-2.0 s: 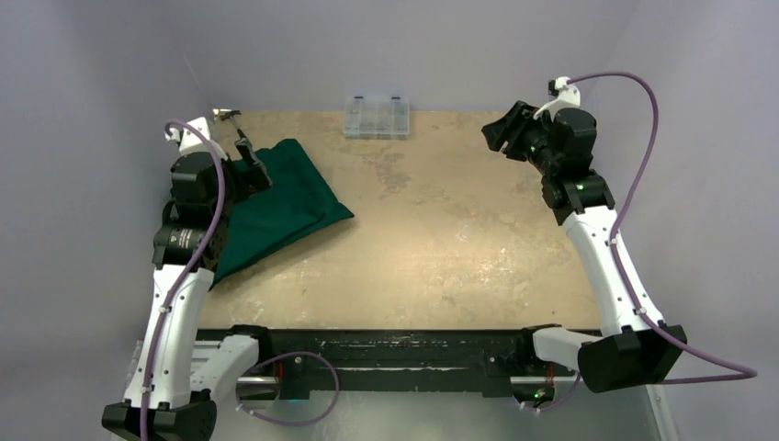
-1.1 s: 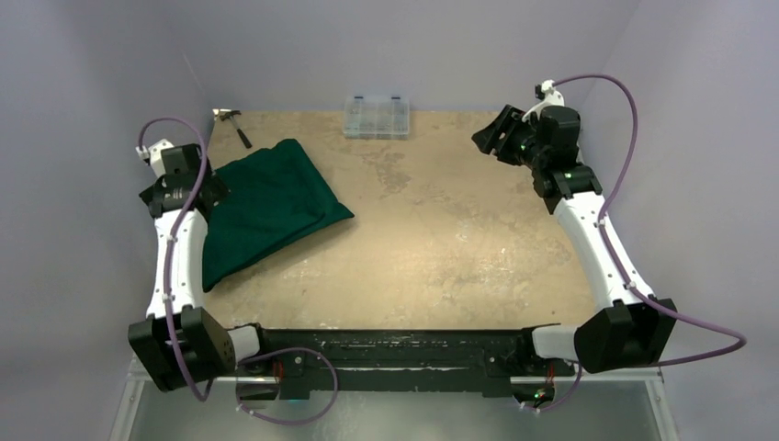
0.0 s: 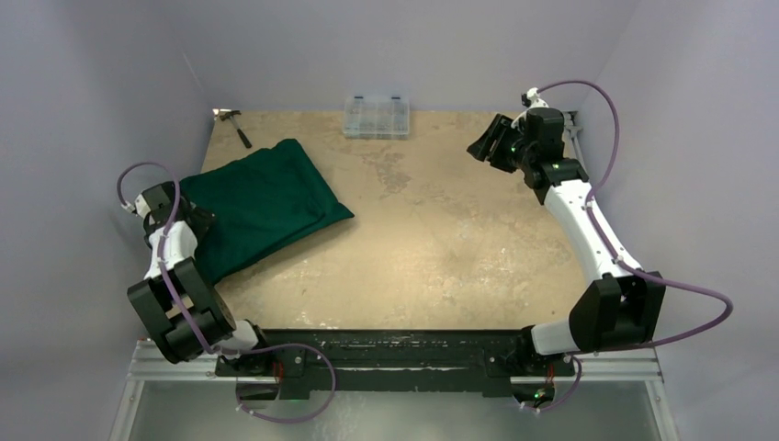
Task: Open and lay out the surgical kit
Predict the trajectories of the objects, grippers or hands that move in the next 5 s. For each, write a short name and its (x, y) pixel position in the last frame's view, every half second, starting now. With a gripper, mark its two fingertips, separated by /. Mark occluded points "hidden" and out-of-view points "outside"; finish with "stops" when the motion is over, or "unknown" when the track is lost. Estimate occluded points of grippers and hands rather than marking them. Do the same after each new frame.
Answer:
green surgical drape: (258, 210) (269, 203) (281, 196) (284, 196) (319, 198) (372, 197) (391, 186) stops
robot's left gripper: (192, 245)/(207, 224) (223, 241)/(236, 222) (229, 254)/(246, 231) (232, 253)/(250, 231) (257, 233)/(271, 216) (305, 215)/(316, 205) (325, 203)/(336, 195) (330, 207)/(340, 199) (317, 182)/(337, 174) (381, 180)/(402, 185) (434, 215)/(452, 227)
robot's right gripper: (470, 148)/(485, 154) (425, 166)/(441, 169) (353, 175)/(374, 172) (345, 174)/(346, 173) (390, 203)/(392, 203) (435, 226)/(437, 227) (450, 218)/(452, 218) (456, 211)/(458, 211) (455, 183)/(480, 191) (472, 191)/(492, 201) (494, 222)/(509, 234)

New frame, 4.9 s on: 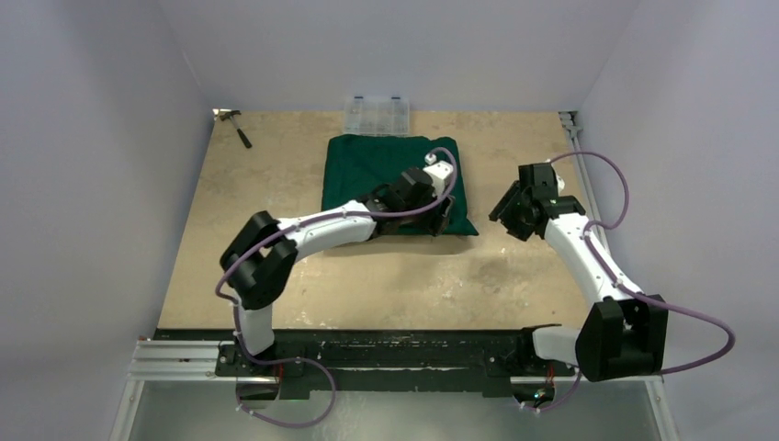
green surgical drape: (394, 188) (394, 188) (394, 188) (394, 188) (394, 188) (394, 188) (394, 188) (358, 188) (339, 189) stops
robot's left gripper: (429, 212)/(446, 223) (435, 208)/(451, 218) (439, 205)/(459, 217) (435, 203)/(453, 212) (439, 209)/(453, 216) (445, 200)/(446, 201) (353, 156)/(354, 156) (216, 163)/(218, 162) (227, 174)/(244, 165) (255, 223)/(267, 216) (232, 241)/(242, 233)
robot's right gripper: (492, 218)/(508, 229) (495, 227)/(510, 240) (494, 229)/(509, 241) (491, 232)/(506, 244) (491, 231)/(505, 244) (490, 232)/(504, 243) (490, 228)/(503, 239) (487, 219)/(500, 230) (479, 209)/(496, 219) (441, 191)/(459, 196) (421, 194)/(439, 197)

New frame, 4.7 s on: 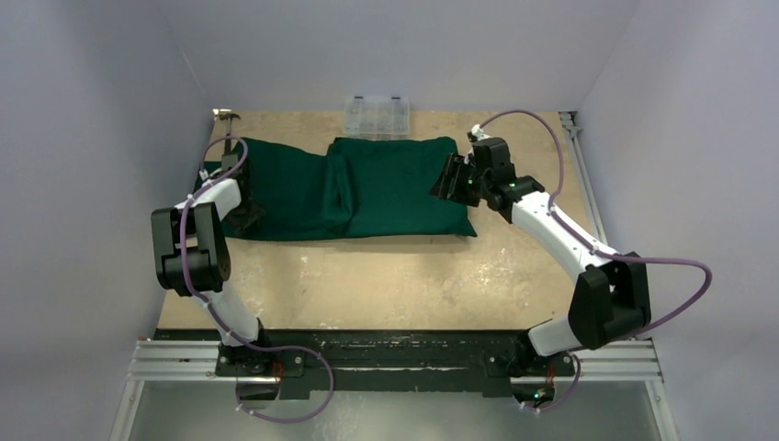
green surgical drape: (336, 190) (336, 190) (336, 190) (336, 190) (336, 190) (336, 190) (345, 190) (366, 190) (375, 190) (380, 191) (387, 191)
robot's left gripper: (242, 233)/(252, 225) (221, 237)/(233, 228) (250, 150)/(267, 141) (229, 137)/(250, 126) (213, 144)/(236, 131) (219, 173)/(240, 161) (244, 228)/(259, 218) (240, 225)/(255, 216) (237, 216)/(251, 207) (243, 212)/(257, 204) (243, 212)/(257, 204)
robot's right gripper: (431, 192)/(449, 196) (413, 192)/(432, 194) (373, 193)/(400, 188) (332, 218)/(358, 207) (334, 223)/(346, 216) (355, 209)/(355, 209) (486, 186)/(486, 186) (566, 194)/(575, 196) (504, 167)/(526, 173) (479, 191)/(495, 198) (526, 203)/(542, 213)

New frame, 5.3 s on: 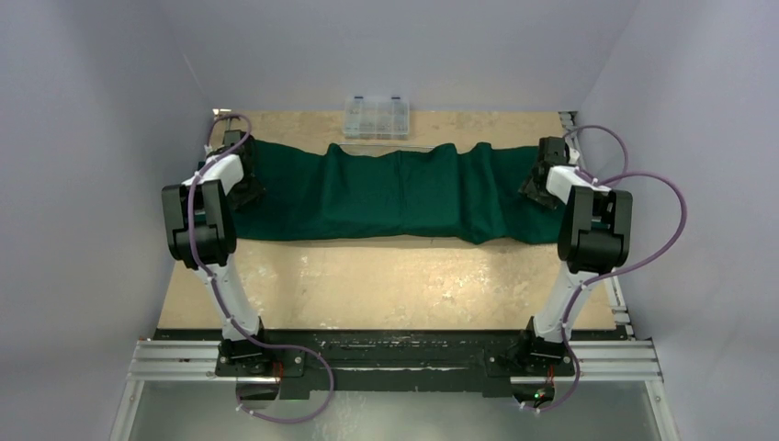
robot's left gripper: (238, 210)/(252, 203) (227, 213)/(241, 205) (272, 161)/(288, 153) (289, 166)/(307, 159) (280, 183)/(295, 176) (261, 188)/(275, 180) stops
robot's right gripper: (529, 197)/(546, 206) (549, 193)/(563, 199) (517, 152)/(541, 164) (497, 154)/(514, 161) (472, 150)/(492, 154) (500, 156)/(521, 160) (502, 135)/(528, 146) (520, 132)/(542, 141) (523, 139)/(539, 145) (532, 141)/(532, 141) (546, 120)/(546, 120)

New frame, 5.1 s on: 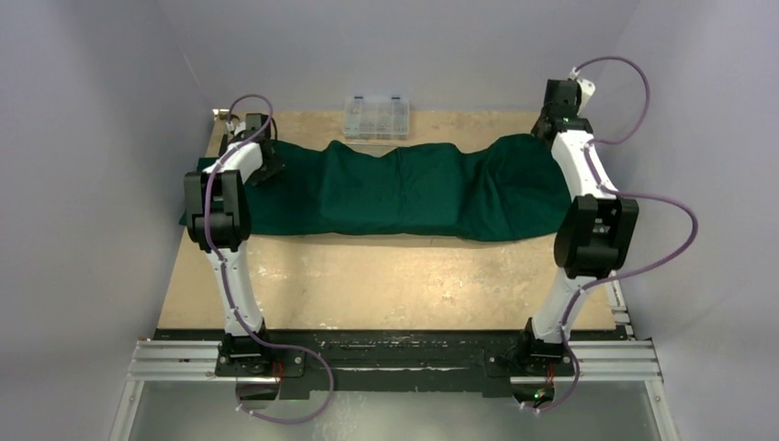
green surgical drape: (397, 189) (397, 193) (401, 201) (403, 202) (403, 202) (403, 202) (403, 202) (403, 202) (403, 203) (403, 206) (401, 212)
robot's left gripper: (258, 183)/(272, 175) (257, 182)/(271, 174) (263, 174)/(277, 164) (277, 158)/(292, 144) (275, 149)/(292, 135) (248, 147)/(268, 137) (254, 143)/(265, 138) (258, 140)/(259, 140) (244, 142)/(245, 141) (225, 179)/(225, 179) (202, 237)/(202, 236)
robot's right gripper: (548, 134)/(548, 134) (555, 226)/(555, 226) (548, 272)/(548, 272) (547, 292)/(547, 292) (552, 292)/(552, 292) (553, 291)/(553, 291) (553, 291)/(553, 291) (553, 291)/(553, 291) (553, 291)/(553, 291) (553, 290)/(553, 290) (560, 290)/(560, 290)

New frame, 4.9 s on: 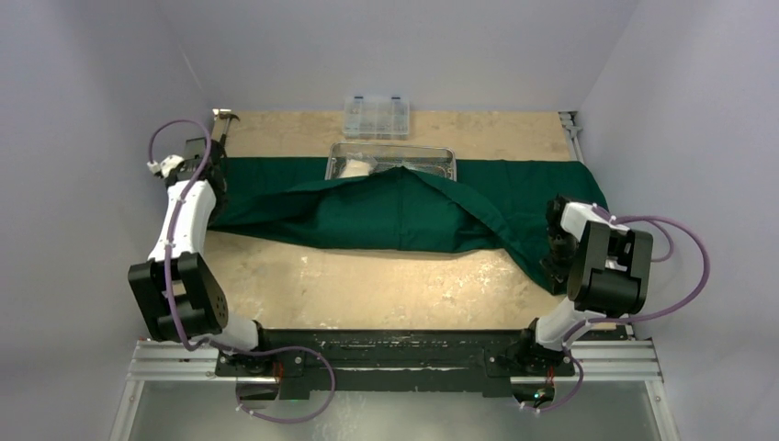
green surgical drape: (402, 211) (399, 215) (396, 220) (393, 224) (393, 224) (393, 223) (393, 221) stops
robot's left gripper: (208, 221)/(208, 221) (200, 280)/(200, 279) (177, 283)/(181, 272) (193, 227)/(205, 212) (242, 204)/(255, 194) (244, 194)/(259, 185) (246, 185)/(262, 178) (241, 177)/(256, 168) (229, 168)/(243, 157) (235, 150)/(251, 140) (222, 125)/(238, 113)
robot's right gripper: (556, 290)/(556, 290) (579, 294)/(579, 294) (593, 300)/(594, 308) (585, 249)/(595, 273) (537, 203)/(559, 218) (518, 179)/(547, 191) (509, 176)/(538, 185) (510, 163)/(538, 171) (507, 160)/(534, 168) (500, 152)/(526, 162) (503, 131)/(525, 140)

